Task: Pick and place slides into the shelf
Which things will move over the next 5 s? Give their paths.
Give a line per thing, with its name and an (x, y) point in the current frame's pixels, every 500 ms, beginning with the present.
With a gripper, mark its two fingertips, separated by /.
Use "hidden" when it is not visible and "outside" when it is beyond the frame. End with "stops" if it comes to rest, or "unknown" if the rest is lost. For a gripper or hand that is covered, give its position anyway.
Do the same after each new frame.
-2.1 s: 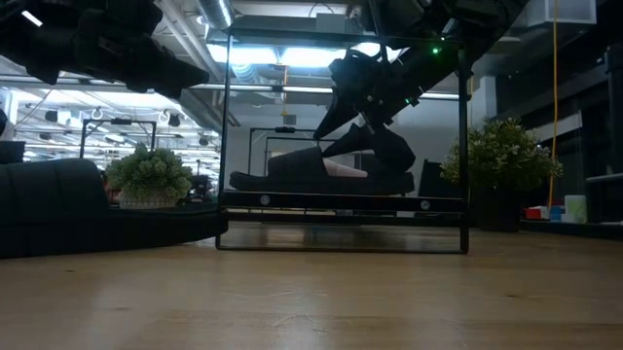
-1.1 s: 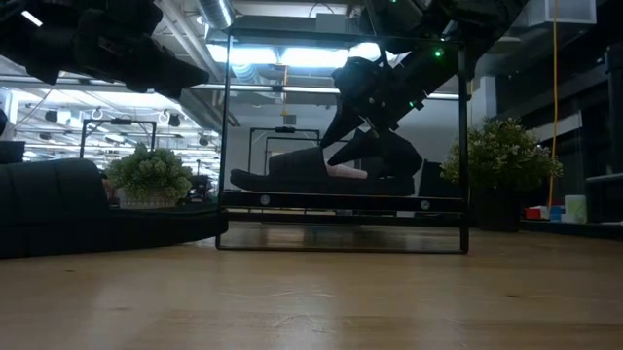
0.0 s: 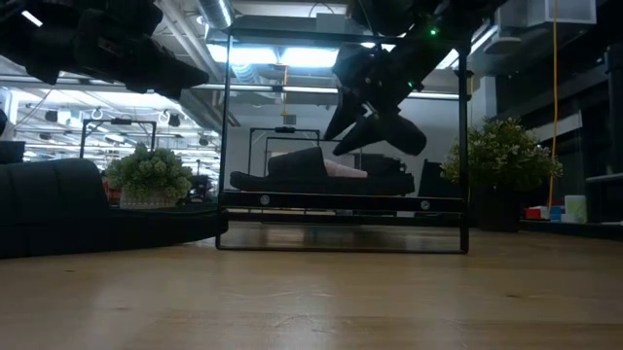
robot's left gripper: (208, 79)/(208, 79) (207, 79)/(207, 79) (207, 79)/(207, 79) (207, 79)/(207, 79) (205, 87)/(205, 87) (205, 86)/(205, 86) (206, 84)/(206, 84) (206, 85)/(206, 85) (196, 87)/(196, 87) (189, 66)/(189, 66) (154, 59)/(154, 59)
robot's right gripper: (337, 160)/(328, 146) (343, 148)/(340, 140) (347, 148)/(347, 147) (357, 98)/(357, 98) (383, 67)/(383, 67) (417, 54)/(416, 55) (437, 56)/(436, 57) stops

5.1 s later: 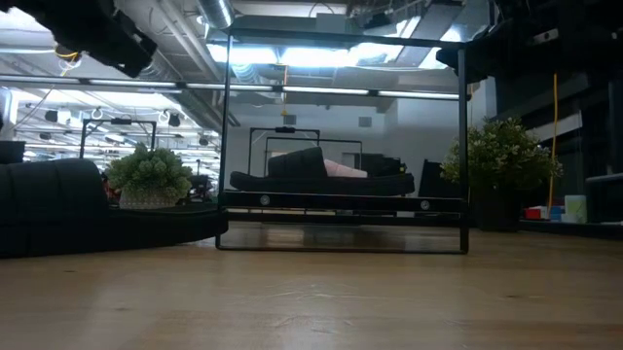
robot's left gripper: (148, 63)/(148, 63) (110, 44)/(110, 44) (96, 37)/(96, 37) (60, 90)/(60, 90) outside outside outside outside outside outside outside

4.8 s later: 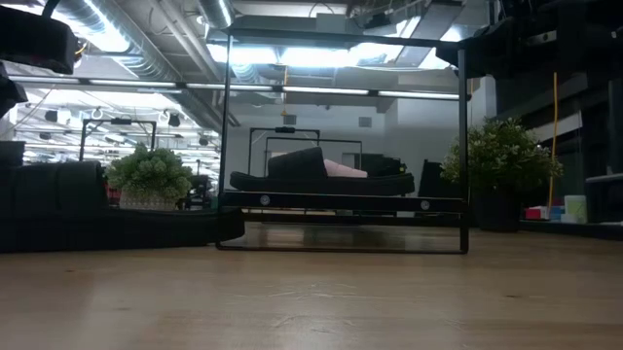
robot's left gripper: outside outside outside outside (1, 149)/outside (17, 165)/outside (5, 172)/outside (21, 172)/(5, 179) (28, 173)/(12, 179) (24, 189)/(7, 199) (30, 185)/(16, 195)

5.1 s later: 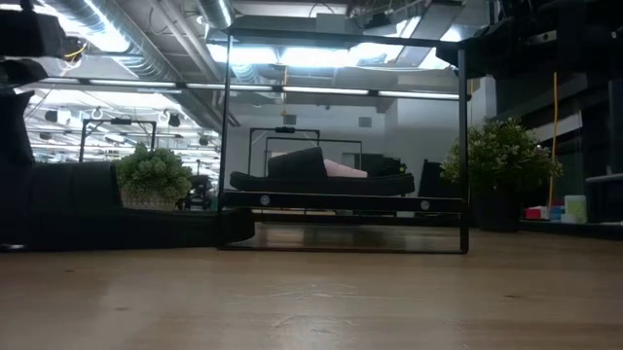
robot's left gripper: (41, 179)/(28, 190) (44, 180)/(31, 190) (54, 175)/(42, 186) (52, 178)/(45, 184) (44, 182)/(44, 183) (20, 182)/(20, 182) (5, 186)/(5, 186) (20, 187)/(20, 187) (24, 184)/(17, 191) (35, 180)/(24, 190) (46, 179)/(36, 188)

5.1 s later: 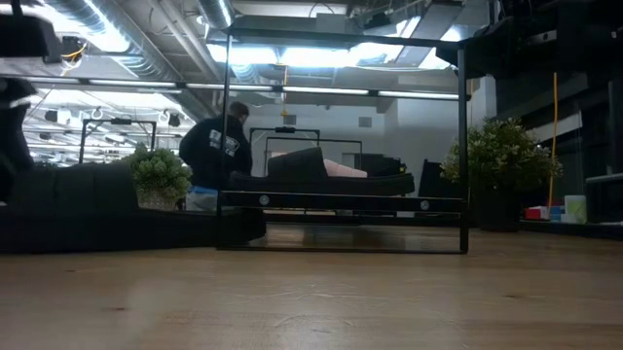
black slide sandal: (122, 213) (123, 210) (124, 207) (124, 203) (86, 176) (95, 105) (122, 92) (145, 100) (187, 102) (218, 104) (245, 96)
black metal shoe rack: (343, 148) (343, 148) (343, 148) (343, 148) (343, 148) (343, 148) (361, 147) stops
robot's left gripper: (46, 189)/(35, 199) (54, 204)/(45, 215) (66, 198)/(60, 204) (62, 200)/(61, 200) (32, 140)/(32, 140) (47, 81)/(47, 81) (95, 64)/(95, 64) (125, 76)/(125, 76) (167, 76)/(167, 76) (198, 82)/(198, 82) (207, 72)/(207, 72)

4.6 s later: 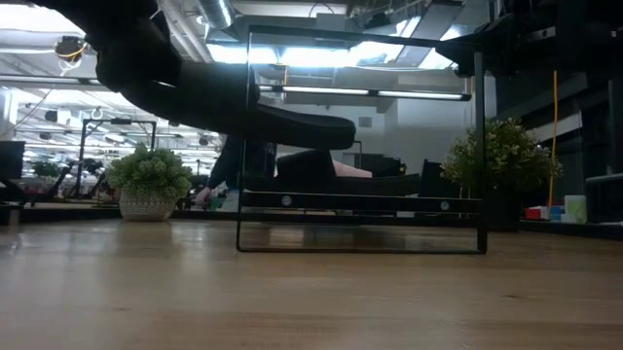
black slide sandal: (223, 105) (250, 93) (251, 100) (249, 36) (286, 20) (304, 41) (314, 59) (321, 73) (324, 77) (327, 81) (325, 83)
robot's left gripper: (199, 84)/(199, 84) (213, 66)/(213, 66) (220, 70)/(220, 70) (210, 27)/(210, 27) (244, 34)/(244, 34) (262, 62)/(262, 62) (268, 79)/(268, 79) (277, 93)/(277, 93) (275, 106)/(275, 106) stops

